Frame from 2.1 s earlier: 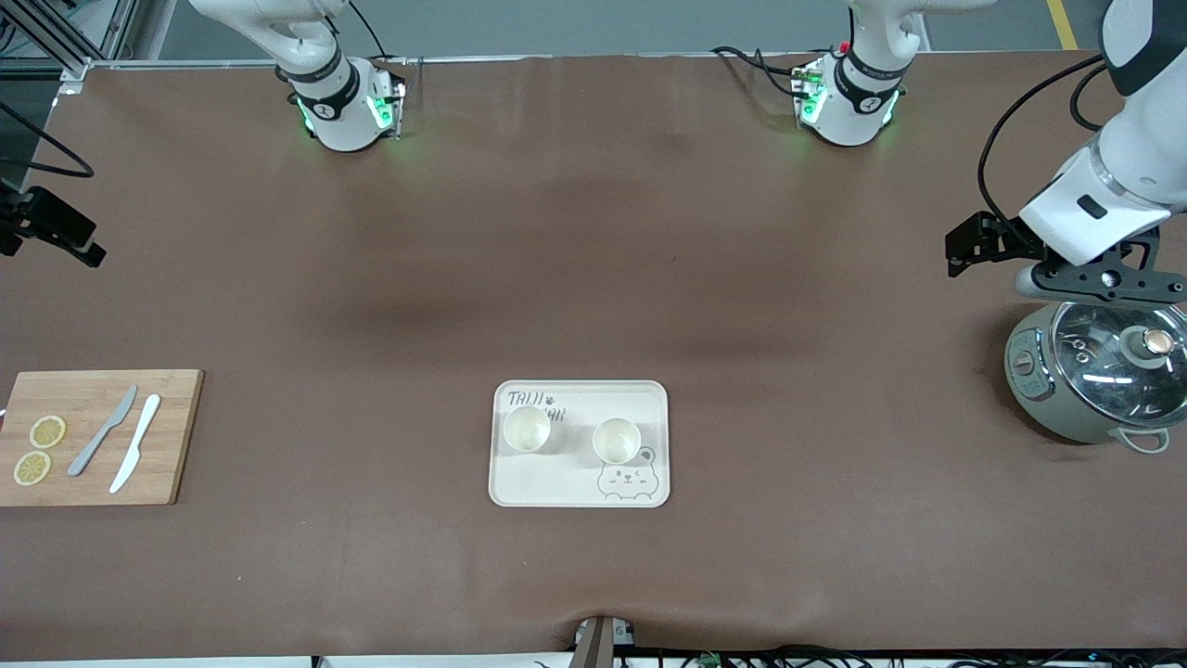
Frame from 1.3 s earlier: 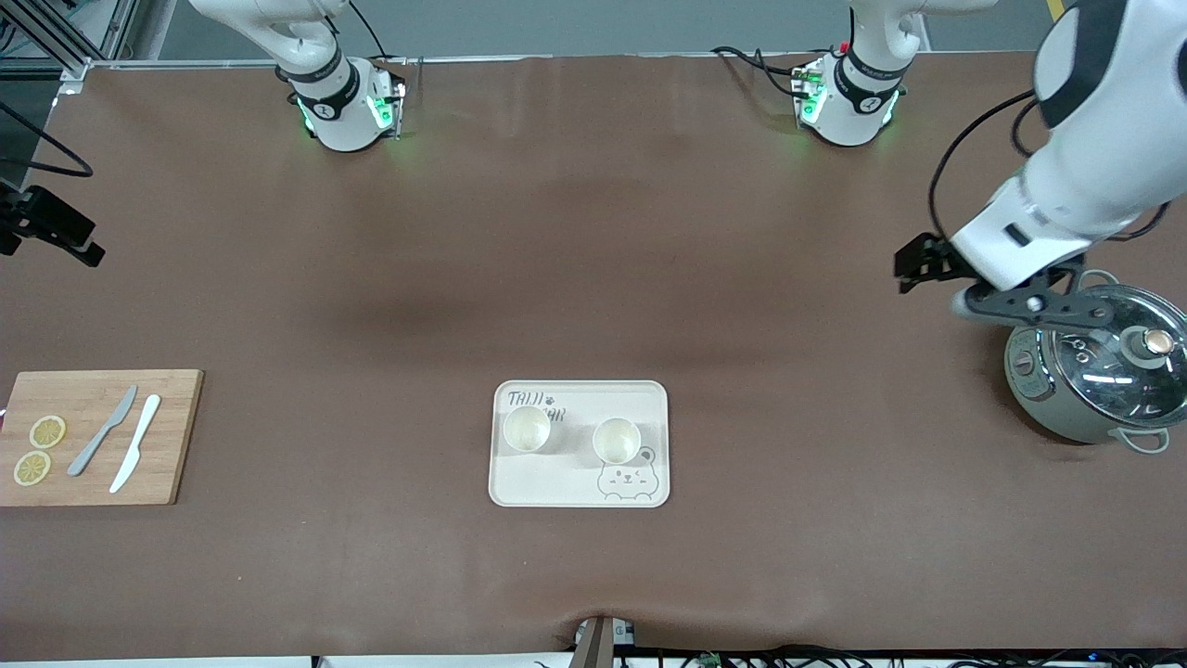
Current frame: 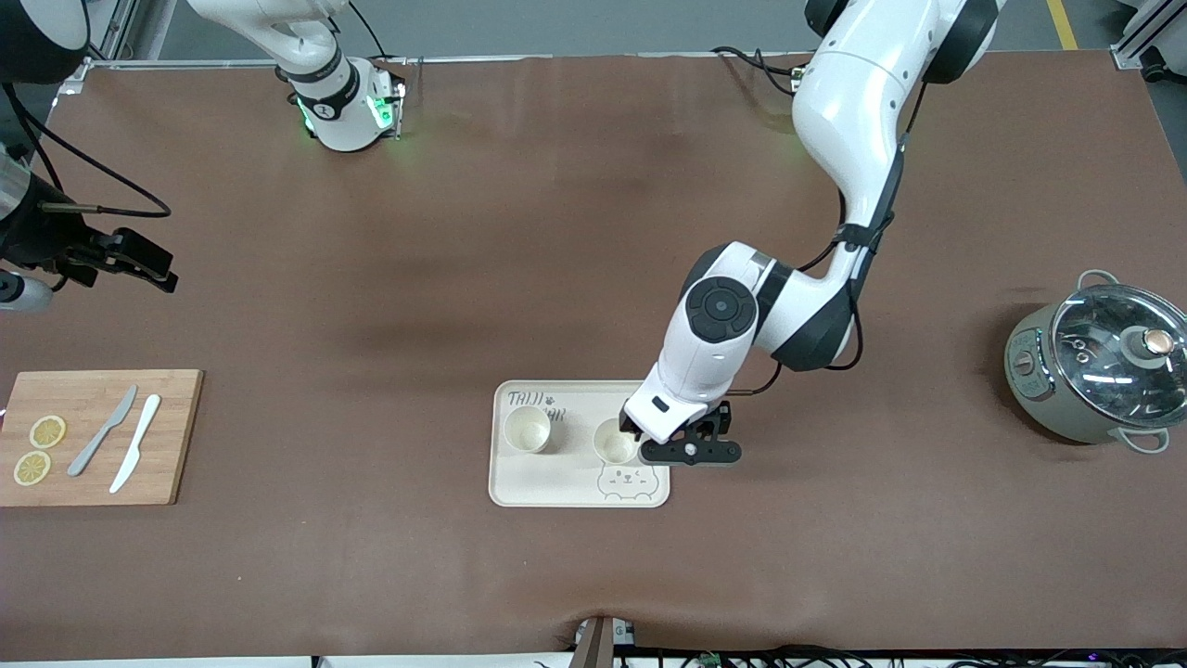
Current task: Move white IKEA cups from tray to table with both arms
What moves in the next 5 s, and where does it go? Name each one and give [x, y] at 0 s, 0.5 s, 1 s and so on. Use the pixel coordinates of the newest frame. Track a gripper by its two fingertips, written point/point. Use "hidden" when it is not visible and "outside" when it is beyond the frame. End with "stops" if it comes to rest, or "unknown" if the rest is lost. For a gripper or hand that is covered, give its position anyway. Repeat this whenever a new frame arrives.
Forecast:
white cup: [527, 430] [527, 430] [527, 430] [527, 430] [527, 430] [527, 430] [527, 430] [527, 430] [528, 429] [504, 436] [424, 451]
white cup: [616, 440] [616, 440] [616, 440] [616, 440] [617, 440] [622, 441] [706, 425] [792, 382] [812, 330] [822, 320] [824, 325]
robot's left gripper: [638, 436]/[695, 437] [616, 449]/[671, 452] [610, 450]/[663, 453] [611, 447]/[663, 450] [613, 446]/[650, 445] [641, 450]/[643, 450] [730, 431]/[732, 431] [821, 392]/[823, 392] [838, 327]/[839, 327] stops
robot's right gripper: [94, 273]/[169, 279] [152, 298]/[218, 301] [234, 334]/[297, 333] [326, 371]/[384, 371] [398, 390]/[454, 392] [440, 408]/[492, 410] [473, 414]/[524, 417] [485, 420]/[533, 422] [505, 426]/[515, 426] [490, 435]/[492, 435] [398, 450]/[399, 451]

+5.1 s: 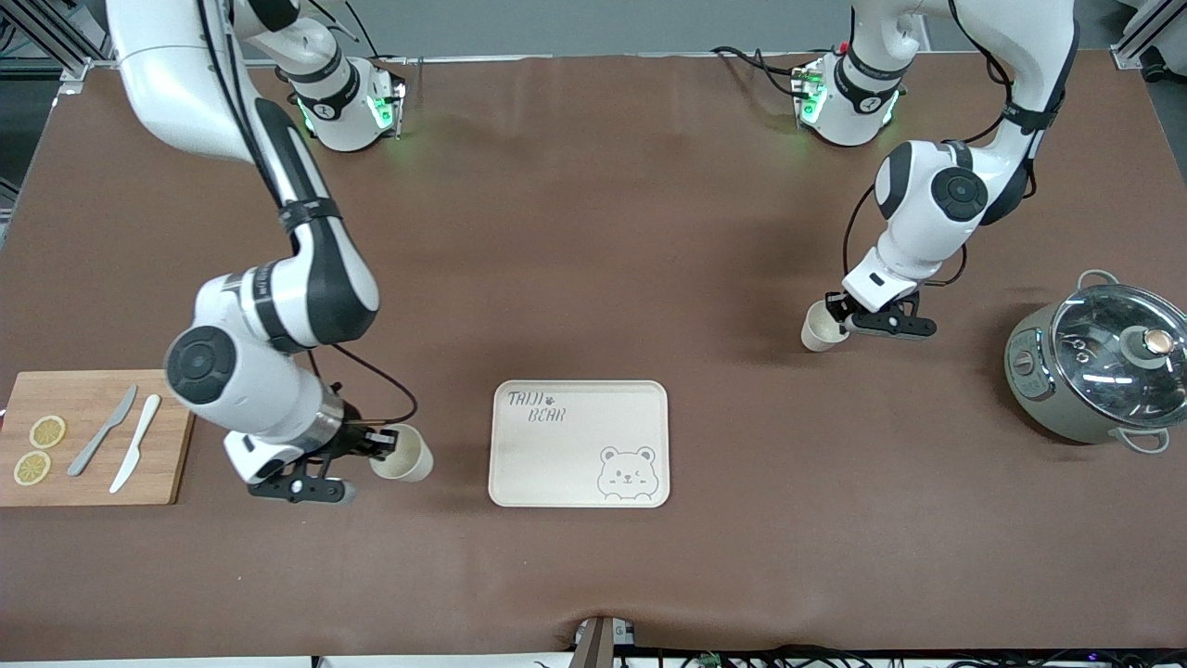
white cup: [403, 455] [327, 461] [269, 459] [263, 451] [275, 445] stops
robot's left gripper: [843, 331]/[845, 331] [842, 333]/[844, 333] [827, 335]/[859, 341] [850, 329]/[909, 339] [852, 383]/[915, 392] [913, 388]/[981, 392] [964, 334]/[1040, 338] [1025, 238]/[1109, 251] [990, 234]/[1070, 250] [983, 239]/[1063, 253] [988, 246]/[1069, 261]
robot's right gripper: [377, 453]/[378, 453] [302, 462]/[304, 461] [234, 461]/[235, 461] [243, 451]/[244, 451] [245, 450]/[257, 448] [196, 459]/[244, 452] [130, 443]/[187, 441] [74, 399]/[138, 400] [8, 331]/[82, 333] outside/[40, 251] outside/[48, 199]

